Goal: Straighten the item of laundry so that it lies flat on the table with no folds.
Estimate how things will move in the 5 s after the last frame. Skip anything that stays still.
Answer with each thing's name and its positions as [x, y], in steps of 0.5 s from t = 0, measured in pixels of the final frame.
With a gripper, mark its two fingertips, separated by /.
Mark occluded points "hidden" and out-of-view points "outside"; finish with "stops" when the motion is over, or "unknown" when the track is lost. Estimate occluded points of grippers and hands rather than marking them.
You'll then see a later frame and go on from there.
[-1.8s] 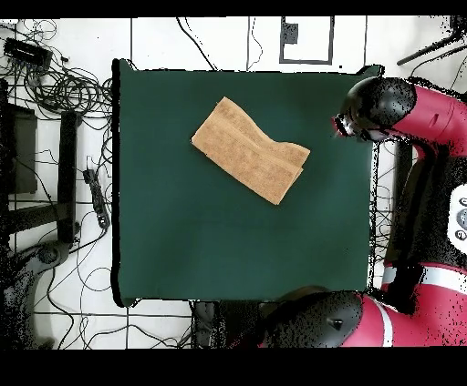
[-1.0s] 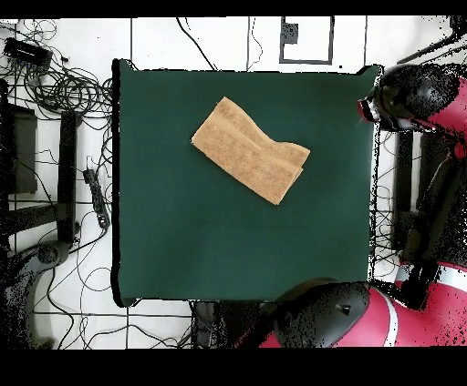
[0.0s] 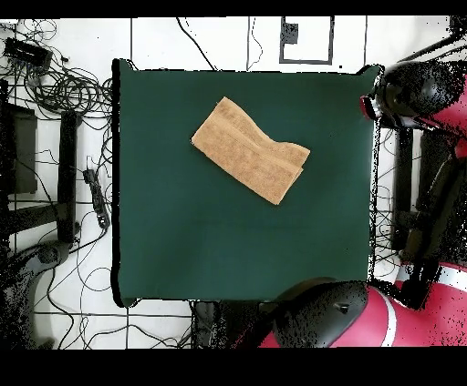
gripper: [373, 108]/[390, 102] [372, 108]/[389, 101] [361, 102]/[378, 96] [350, 99]/[367, 95] [340, 100]/[357, 97] [340, 103]/[357, 99] [335, 101]/[352, 98] [325, 97]/[342, 94] [317, 94]/[334, 92] [315, 95]/[332, 93] [310, 95]/[327, 93]

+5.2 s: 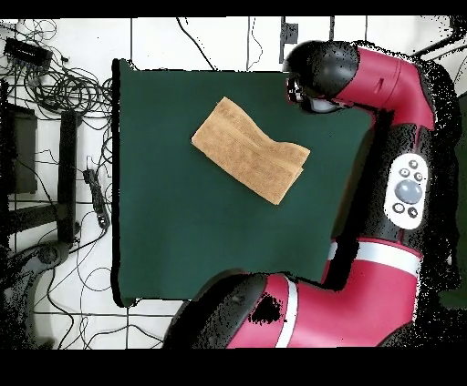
gripper: [305, 95]/[322, 92] [299, 92]/[316, 89] [296, 96]/[312, 94] [290, 106]/[306, 104] [289, 108]/[305, 106] [293, 107]/[309, 105] [296, 105]/[313, 103] [295, 108]/[311, 103] [296, 109]/[311, 102] [297, 108]/[312, 100] [299, 104]/[314, 97]

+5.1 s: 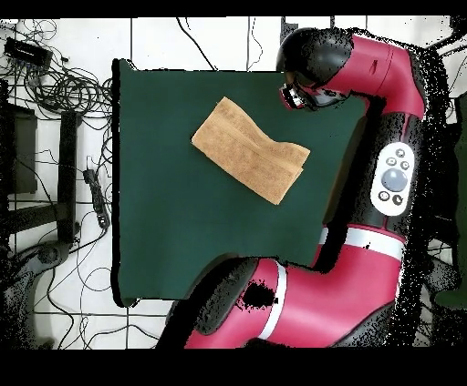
gripper: [299, 104]/[314, 97] [298, 107]/[312, 99] [302, 111]/[315, 101] [303, 105]/[303, 105] [302, 106]/[302, 106] [298, 109]/[305, 100] [297, 111]/[306, 97] [296, 111]/[306, 98] [296, 112]/[305, 99] [293, 114]/[303, 101] [291, 115]/[300, 102]

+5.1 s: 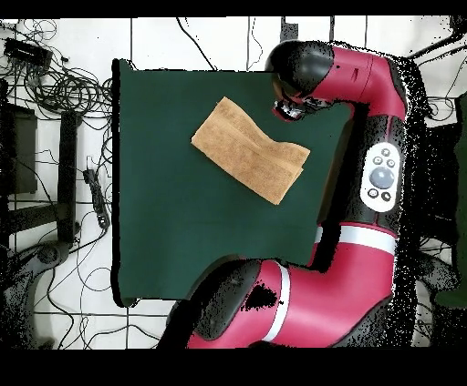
gripper: [290, 116]/[299, 103] [286, 120]/[295, 107] [283, 125]/[292, 112] [283, 126]/[292, 113] [285, 123]/[293, 111] [289, 124]/[298, 111] [291, 125]/[300, 113] [291, 127]/[300, 114] [288, 139]/[296, 127] [290, 145]/[298, 133] [297, 135]/[306, 122]

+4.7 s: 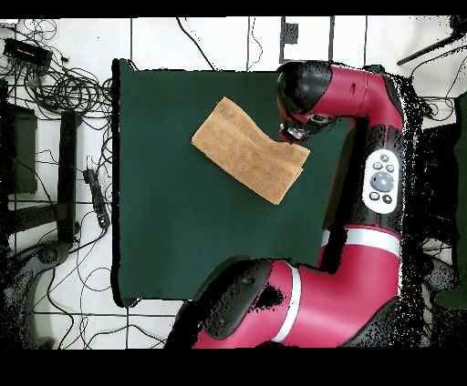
gripper: [295, 142]/[303, 130] [297, 131]/[306, 118] [296, 133]/[305, 121] [294, 142]/[302, 129] [294, 143]/[302, 131] [294, 143]/[302, 131] [294, 144]/[302, 132] [292, 146]/[300, 134] [292, 149]/[300, 137] stops

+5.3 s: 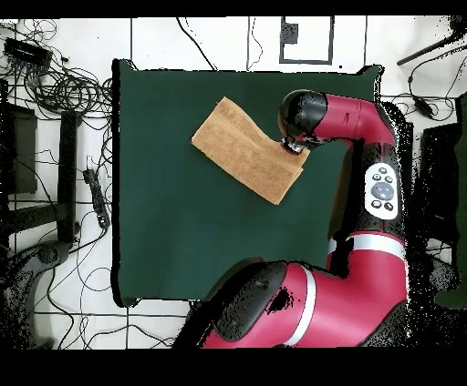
gripper: [294, 151]/[302, 139] [294, 151]/[302, 140] [294, 152]/[302, 140] [294, 153]/[301, 141] [292, 157]/[299, 145] [293, 158]/[301, 147] [293, 159]/[300, 147] [292, 159]/[300, 147] [291, 158]/[298, 146] [294, 153]/[294, 153] [294, 154]/[294, 154]

